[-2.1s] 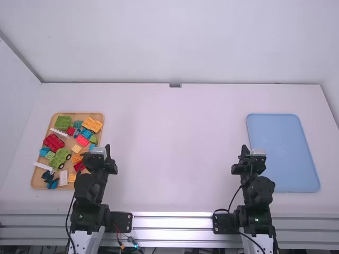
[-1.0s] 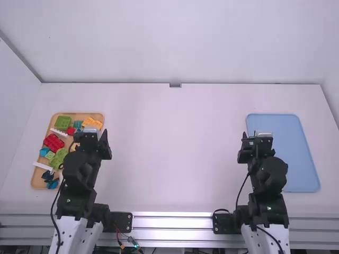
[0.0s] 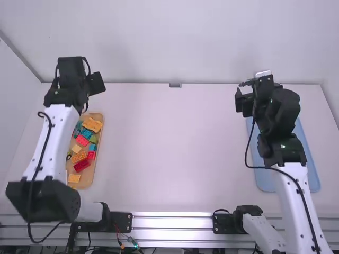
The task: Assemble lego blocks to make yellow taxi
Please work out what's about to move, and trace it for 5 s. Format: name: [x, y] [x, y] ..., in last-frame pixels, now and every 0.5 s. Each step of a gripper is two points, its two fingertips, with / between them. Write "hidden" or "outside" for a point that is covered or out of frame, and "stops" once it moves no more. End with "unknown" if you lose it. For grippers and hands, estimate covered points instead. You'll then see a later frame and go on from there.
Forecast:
robot's left gripper: [75, 86]/[97, 80] [82, 93]/[102, 85] [87, 110]/[105, 100] [91, 125]/[107, 113] [88, 133]/[101, 119] [86, 133]/[98, 119] [89, 135]/[100, 123] [88, 131]/[99, 120] stops
robot's right gripper: [239, 89]/[266, 82] [232, 83]/[261, 73] [229, 87]/[255, 75] [229, 89]/[254, 76] [229, 91]/[253, 78] stops

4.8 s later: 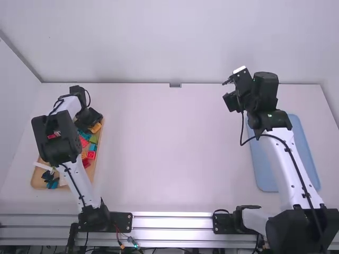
yellow wheeled car base: [92, 125] [92, 126] [92, 123] [108, 116] [166, 131] [170, 154] stops
robot's left gripper: [90, 131]/[99, 123] [90, 130]/[99, 122] [89, 131]/[98, 124] [97, 117]/[108, 113] [160, 132]/[166, 141] [165, 149]/[164, 159] [165, 149]/[164, 160] [165, 145]/[164, 164] [152, 130]/[160, 148] [93, 128]/[114, 122] [62, 148]/[73, 134]
robot's right gripper: [228, 94]/[252, 81] [228, 93]/[252, 81] [222, 94]/[245, 80] [223, 95]/[246, 81] [223, 100]/[246, 86] [227, 103]/[252, 91] [226, 104]/[251, 93] [226, 104]/[251, 93] [226, 102]/[251, 91] [226, 102]/[251, 90] [220, 103]/[244, 90]

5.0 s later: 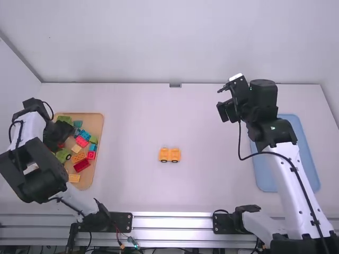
small pale yellow brick: [76, 149] [76, 149] [76, 149] [76, 149] [76, 149] [76, 150] [78, 146] [113, 143] hidden hidden hidden
robot's left gripper: [62, 148]/[73, 134] [68, 152]/[76, 144] [71, 154]/[78, 146] [74, 154]/[81, 147] [72, 156]/[79, 149] [76, 154]/[78, 151] [72, 149]/[75, 146] [110, 144]/[113, 140] [140, 148]/[141, 144] [146, 156]/[147, 151] [146, 159]/[147, 149]
robot's right gripper: [220, 103]/[244, 90] [212, 105]/[236, 91] [212, 103]/[236, 89] [212, 102]/[236, 89] [212, 103]/[236, 89] [212, 103]/[236, 89] [212, 103]/[236, 89] [212, 105]/[236, 91] [212, 107]/[236, 93] stops

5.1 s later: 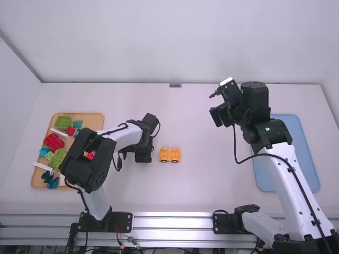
small pale yellow brick: hidden [145, 153] [145, 153] [145, 153] [145, 153] [145, 153] [145, 153] [145, 154] [145, 151] [146, 149] [161, 151]
robot's left gripper: [146, 162]/[146, 148] [138, 157]/[145, 138] [128, 112]/[149, 118] [142, 123]/[141, 142] [144, 135]/[143, 156] [145, 142]/[146, 161] [147, 146]/[146, 159] [148, 150]/[147, 157] [147, 148]/[147, 153] [148, 145]/[148, 151] [163, 147]/[162, 152]
robot's right gripper: [212, 108]/[236, 94] [212, 109]/[236, 95] [212, 108]/[236, 94] [205, 125]/[221, 104] [187, 138]/[191, 116] [183, 148]/[183, 126] [180, 153]/[182, 131] [179, 154]/[182, 132] [182, 157]/[185, 136] [181, 164]/[182, 143] [175, 167]/[175, 146]

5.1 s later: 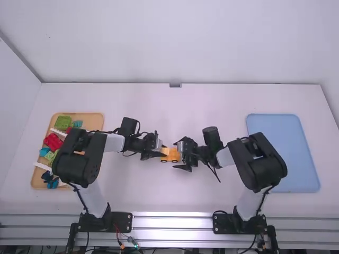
robot's left gripper: [166, 149]/[165, 154] [166, 149]/[166, 154] [166, 151]/[166, 156] [166, 149]/[166, 154] [165, 150]/[165, 155] [165, 150]/[165, 155] [166, 151]/[166, 156] [166, 144]/[166, 164] [166, 150]/[166, 150] [167, 153]/[167, 153] [167, 153]/[167, 153]
robot's right gripper: [173, 166]/[174, 145] [171, 164]/[174, 145] [171, 161]/[172, 147] stops

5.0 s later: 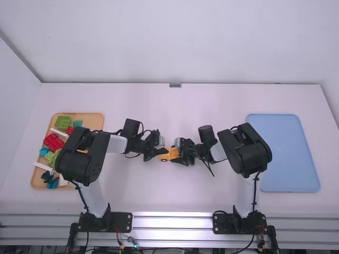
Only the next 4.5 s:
robot's left gripper: [167, 153]/[167, 153] [167, 153]/[167, 153] [167, 151]/[167, 151] [163, 141]/[163, 141] [138, 115]/[147, 131] [94, 138]/[110, 128] [67, 168]/[79, 149] [61, 178]/[69, 163] [66, 182]/[73, 166] [70, 184]/[76, 171]
robot's right gripper: [171, 160]/[172, 148] [171, 159]/[172, 148] [171, 159]/[172, 147] [171, 160]/[172, 148] [171, 162]/[174, 144] [178, 151]/[184, 130] [179, 145]/[186, 124] [178, 141]/[185, 120] stops

